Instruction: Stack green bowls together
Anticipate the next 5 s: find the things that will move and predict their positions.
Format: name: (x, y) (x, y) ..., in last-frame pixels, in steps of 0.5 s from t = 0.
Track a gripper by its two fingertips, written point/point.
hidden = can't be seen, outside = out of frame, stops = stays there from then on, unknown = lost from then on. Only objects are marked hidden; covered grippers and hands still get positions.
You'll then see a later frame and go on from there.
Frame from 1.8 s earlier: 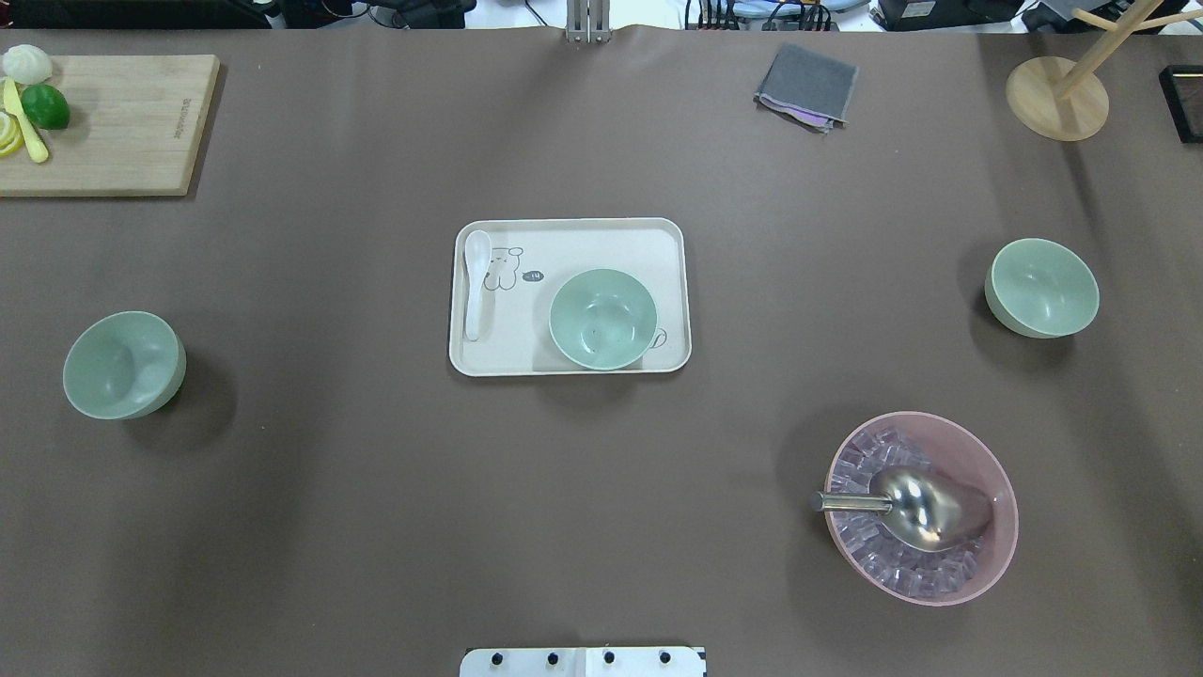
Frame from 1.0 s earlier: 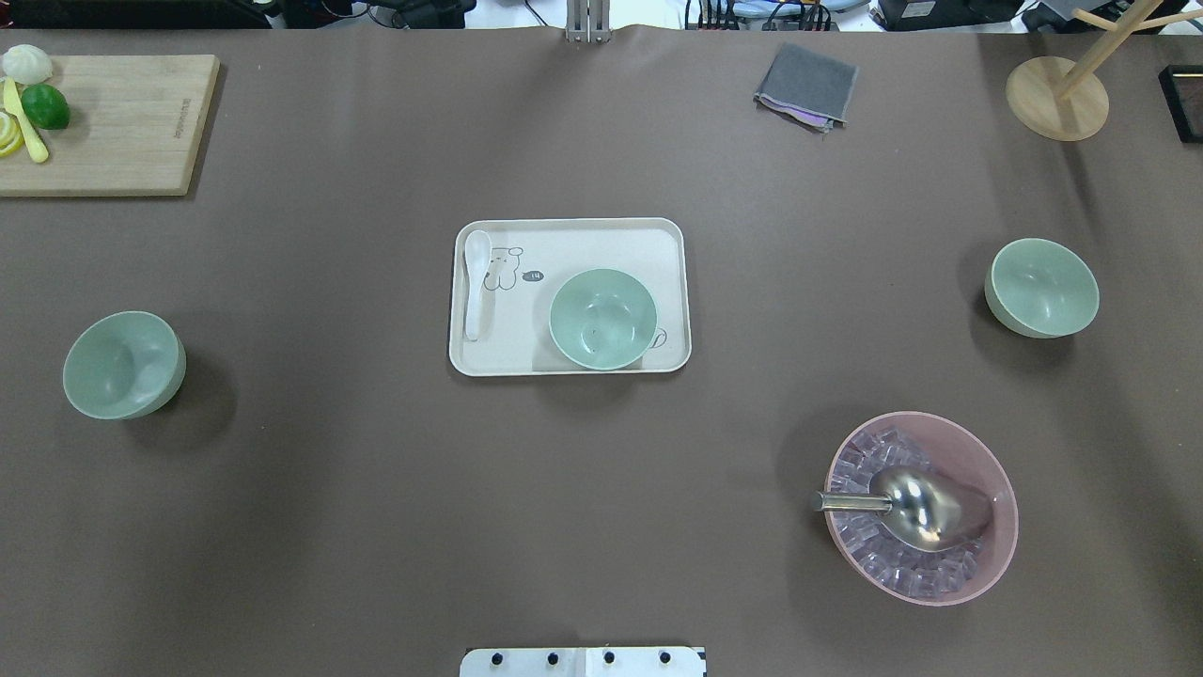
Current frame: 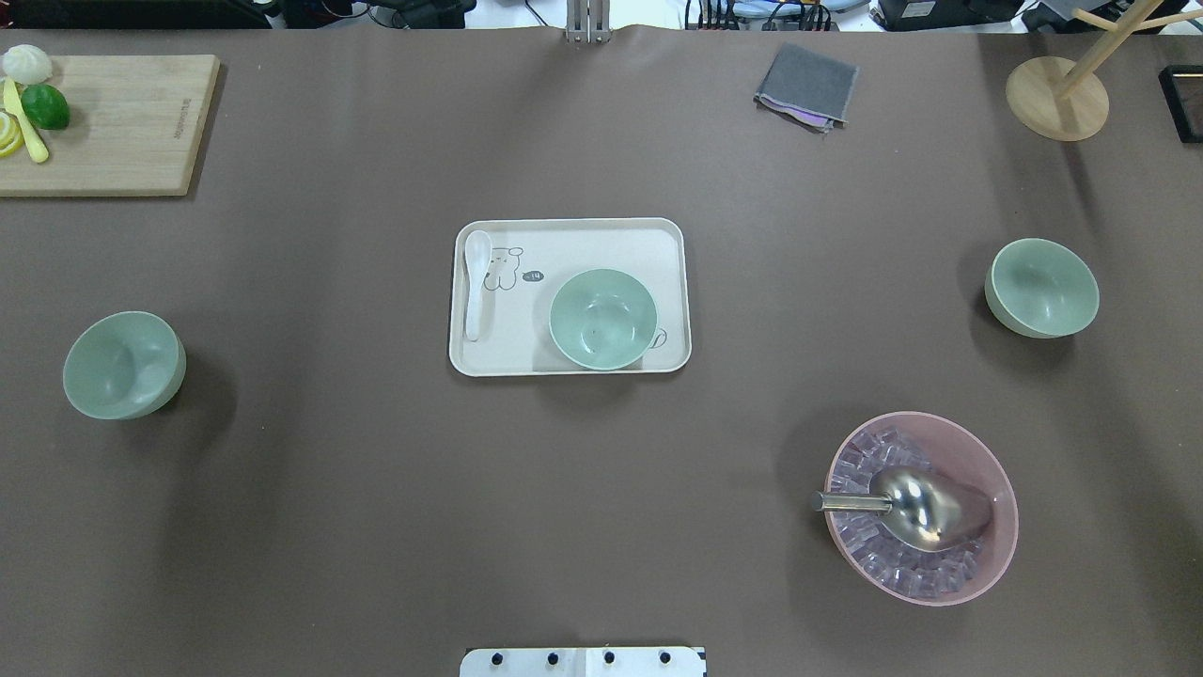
green bowl: (124, 365) (124, 365) (124, 365) (124, 365) (124, 365) (124, 365) (125, 365) (126, 365) (139, 359) (193, 332) (328, 297)
robot's left gripper: outside outside outside/(33, 280) (43, 303)/(102, 311) (59, 331)/(91, 337) (62, 345)/(86, 350) (75, 351)/(91, 355) (79, 353)/(85, 355) (89, 350)/(92, 350) (154, 316)/(157, 317) (288, 282)/(290, 282)
robot's right gripper: outside outside (1125, 261)/outside (1117, 261)/(1194, 250) (1116, 262)/(1194, 250) (1117, 262)/(1194, 251) (1117, 262)/(1194, 251) (1117, 262)/(1195, 251) (1118, 263)/(1195, 252) (1126, 276)/(1201, 264) (1128, 281)/outside

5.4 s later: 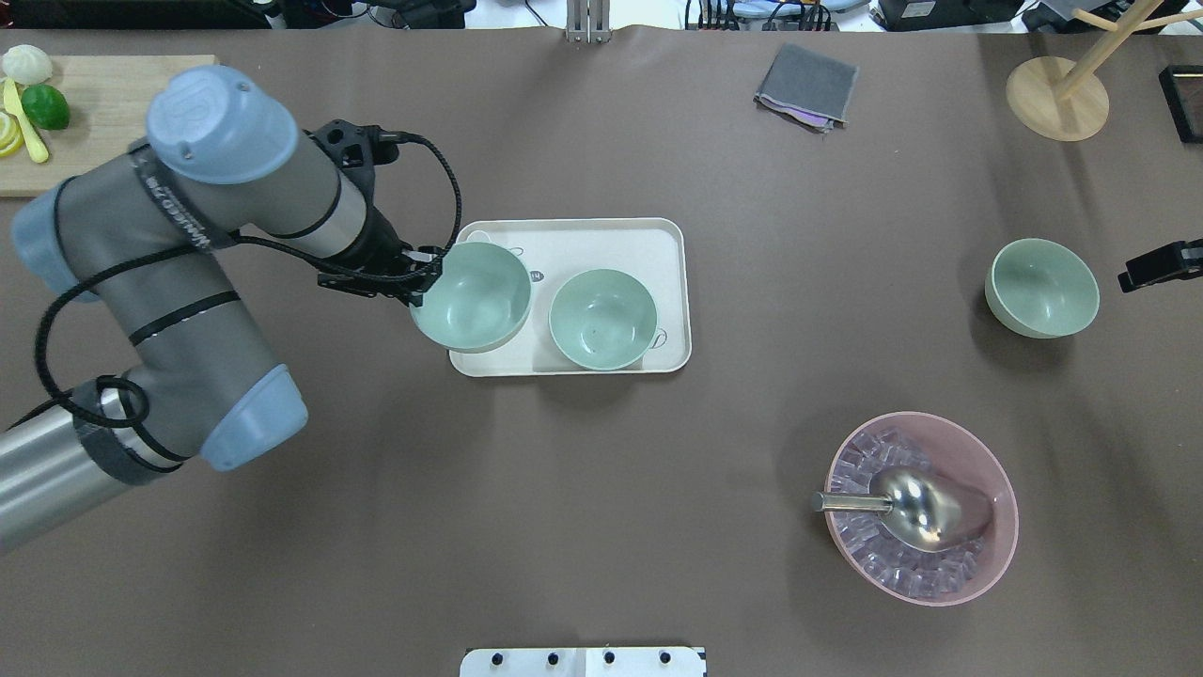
green bowl: (472, 297) (554, 297) (589, 308) (603, 315) stops
robot's left gripper: (412, 296)/(415, 296) (509, 303)/(512, 303) (537, 317)/(540, 316) (549, 322)/(552, 321) (550, 323)/(553, 323) (550, 324)/(553, 323) (553, 323)/(555, 322) (554, 318)/(557, 317) (554, 317)/(558, 316) (537, 311)/(592, 302) (431, 305)/(504, 297)

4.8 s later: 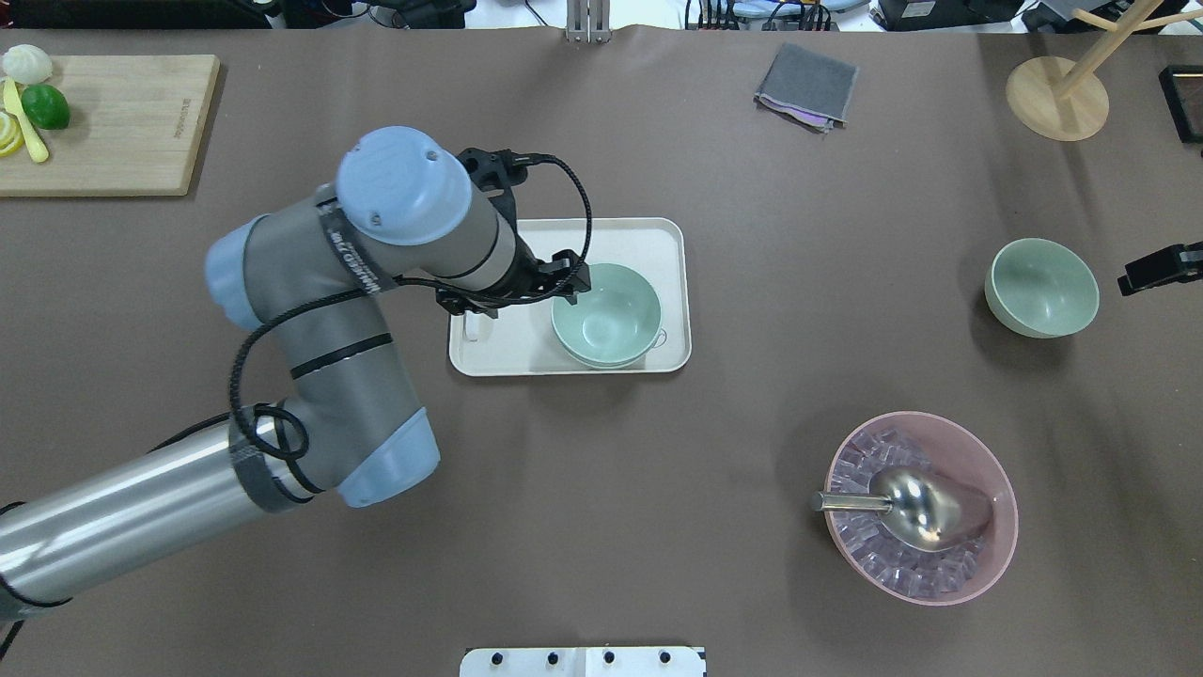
green bowl: (1041, 288) (1041, 288) (1041, 288) (1041, 288) (1041, 288) (1041, 288) (1041, 288) (1037, 285) (1004, 268) (840, 255) (707, 266)
robot's left gripper: (498, 307)/(570, 295) (279, 283)/(353, 290) (105, 304)/(177, 308) (76, 309)/(149, 312) (78, 308)/(151, 311) (76, 310)/(149, 312) (75, 311)/(148, 313) (75, 311)/(148, 313) (66, 305)/(138, 309) outside/(17, 281) outside
robot's right gripper: (1128, 285)/outside (1116, 277)/(1190, 266) (1083, 250)/(1147, 242) (1058, 261)/(1109, 259) (1076, 285)/(1121, 284) (1084, 286)/(1103, 286) (1085, 286)/(1096, 286) (1085, 283)/(1089, 283) (1032, 240)/(1036, 241) (898, 222)/(901, 223) (768, 273)/(771, 274)

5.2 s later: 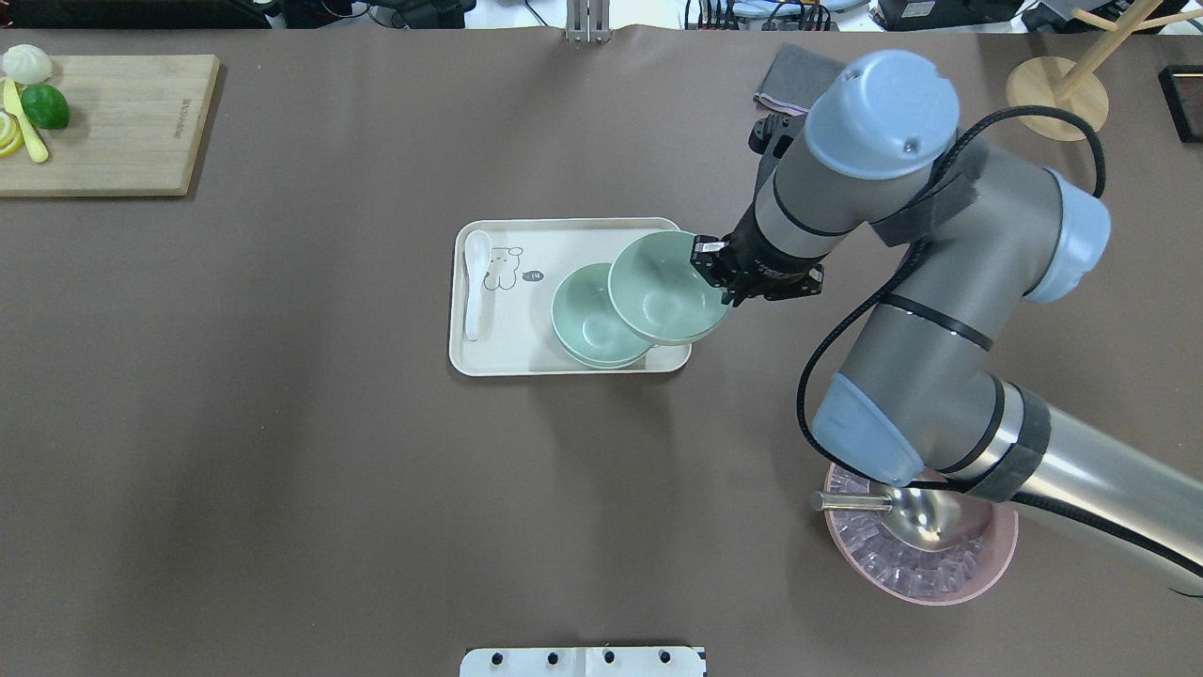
green bowl: (671, 288) (616, 301) (603, 299) (601, 296) (605, 300) stops
robot's right gripper: (731, 293)/(735, 294) (673, 306)/(677, 307) (659, 302)/(662, 303) (659, 302)/(663, 303) (660, 307)/(663, 308) (655, 313)/(658, 314) (649, 312)/(661, 315) (630, 283)/(696, 295) (716, 251)/(791, 255) (922, 229)/(998, 214) (1188, 259)/outside

